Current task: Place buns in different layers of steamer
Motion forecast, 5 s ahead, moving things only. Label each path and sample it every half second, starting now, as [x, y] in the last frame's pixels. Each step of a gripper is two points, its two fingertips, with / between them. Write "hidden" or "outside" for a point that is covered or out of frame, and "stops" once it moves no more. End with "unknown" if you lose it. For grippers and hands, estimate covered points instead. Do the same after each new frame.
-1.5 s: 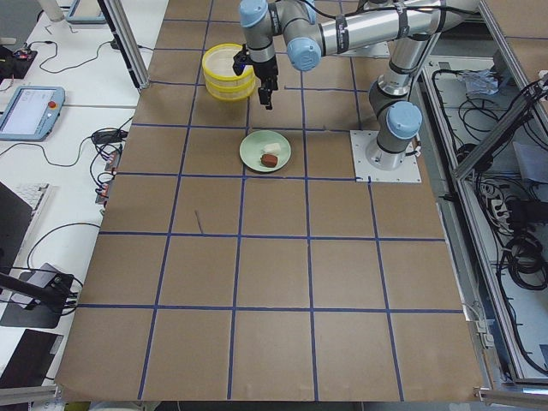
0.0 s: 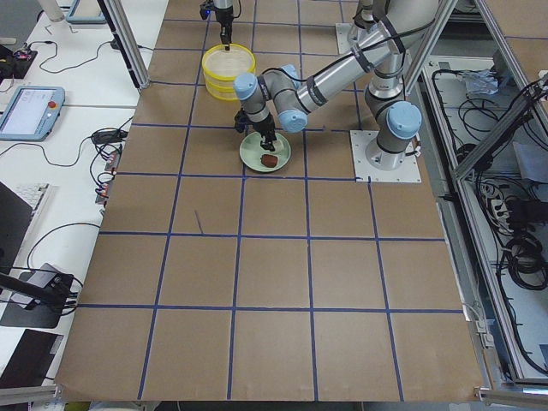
white bun: [272, 148] [264, 128] [257, 108] [249, 91] [241, 77] [236, 69] hidden hidden hidden hidden hidden
yellow steamer layer with white liner: [229, 66] [228, 52] [227, 39] [227, 28] [230, 23] [230, 22] [227, 24] [225, 35] [223, 54] [223, 67] [223, 67]
right gripper: [271, 151]/[267, 146] [264, 130]/[261, 125] [256, 109]/[254, 104] [248, 91]/[247, 86] [240, 80]/[239, 75] [234, 78]/[234, 72] [231, 91]/[232, 85] [235, 113]/[237, 106] [250, 143]/[250, 136] [261, 163]/[260, 157] [265, 157]/[262, 152]
left gripper: [227, 50]/[226, 44] [227, 35]/[227, 30] [228, 21]/[227, 17] [228, 10]/[228, 7] [229, 7]/[229, 4] [230, 6]/[230, 3] [229, 8]/[229, 5] [229, 18]/[229, 15] [231, 37]/[230, 33] [232, 51]/[231, 46] [232, 51]/[231, 46]

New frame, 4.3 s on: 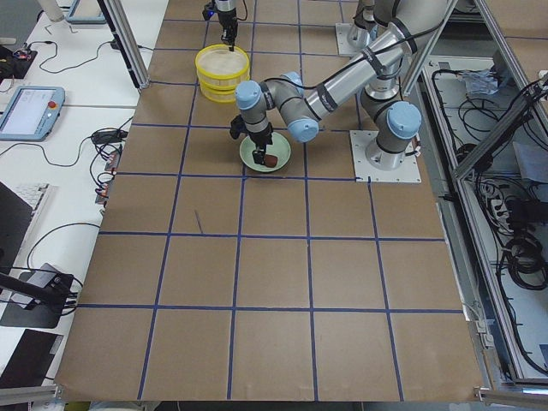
brown bun: [269, 160] [269, 160] [263, 140] [256, 117] [252, 101] [249, 87] [243, 65] [237, 42] [237, 43] [233, 52] [230, 61]
right gripper: [259, 164]/[259, 158] [266, 162]/[263, 157] [260, 140]/[258, 135] [253, 116]/[252, 111] [250, 99]/[248, 95] [247, 86]/[246, 81] [241, 64]/[240, 60] [235, 43]/[234, 39] [234, 44]/[233, 39] [230, 51]/[230, 46] [226, 59]/[226, 53]

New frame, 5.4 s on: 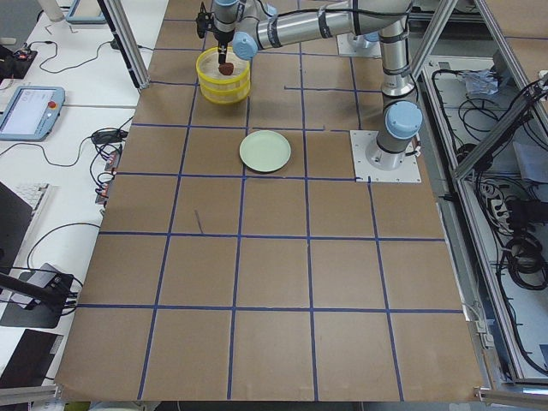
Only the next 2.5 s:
right gripper: [222, 65]/[223, 59] [227, 84]/[227, 78] [233, 101]/[232, 94] [254, 87]/[254, 80] [258, 83]/[258, 75] [262, 79]/[262, 71]

